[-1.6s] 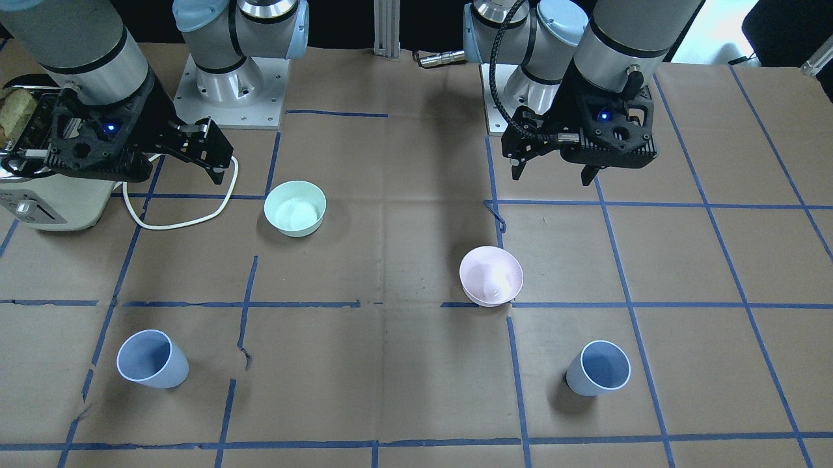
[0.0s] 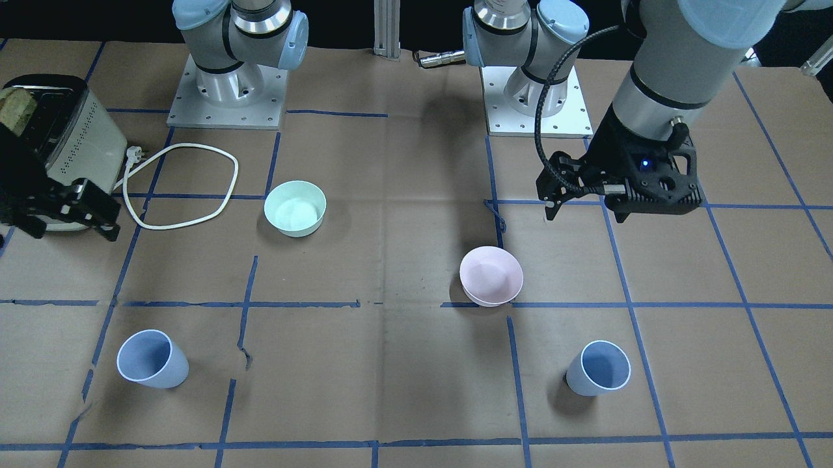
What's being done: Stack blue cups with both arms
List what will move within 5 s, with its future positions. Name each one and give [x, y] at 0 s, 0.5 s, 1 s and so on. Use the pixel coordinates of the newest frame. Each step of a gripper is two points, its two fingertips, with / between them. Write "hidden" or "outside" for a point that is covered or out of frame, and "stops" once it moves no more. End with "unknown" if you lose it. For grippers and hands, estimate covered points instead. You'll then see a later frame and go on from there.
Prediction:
blue cup: [152, 359] [152, 359] [152, 359] [152, 359] [152, 359] [142, 340] [119, 296] [113, 270] [116, 252] [124, 253] [133, 254]
blue cup: [599, 368] [599, 368] [599, 368] [599, 368] [599, 368] [579, 370] [533, 376] [468, 371] [394, 360] [384, 358] [378, 356]
robot's left gripper: [611, 218]/[548, 215] [630, 289]/[571, 290] [625, 348]/[570, 349] [606, 365]/[555, 366] [584, 373]/[558, 372] [571, 373]/[568, 373] [527, 375]/[524, 374] [417, 367]/[414, 367] [372, 353]/[366, 352] [383, 348]/[347, 343] [408, 316]/[349, 307]
robot's right gripper: [119, 234]/[50, 232] [78, 304]/[8, 304] [121, 333]/[59, 333] [147, 344]/[91, 344] [144, 350]/[114, 350] [123, 355]/[120, 355] [92, 315]/[89, 315] [83, 255]/[80, 255] [87, 252]/[84, 252] [89, 253]/[86, 253] [98, 255]/[95, 255]

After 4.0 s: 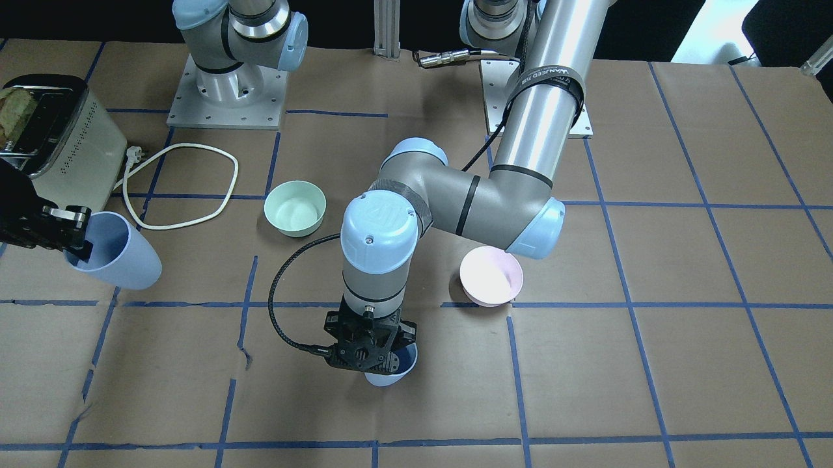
blue cup: [116, 251] [124, 253] [133, 255] [204, 269] [283, 287] [359, 312] [368, 327] [375, 343] stops
robot's left gripper: [372, 352]/[366, 351] [384, 347]/[346, 341] [412, 312]/[352, 304] [488, 234]/[425, 226] [567, 186]/[505, 182] [574, 181]/[512, 177] stops
robot's right gripper: [88, 252]/[84, 252] [89, 253]/[86, 253] [101, 255]/[98, 255] [159, 261]/[156, 261] [265, 284]/[262, 283] [335, 305]/[332, 305] [346, 328]/[343, 327] [352, 334]/[349, 334] [369, 335]/[348, 330] [344, 312]/[280, 301] [247, 216]/[180, 212]

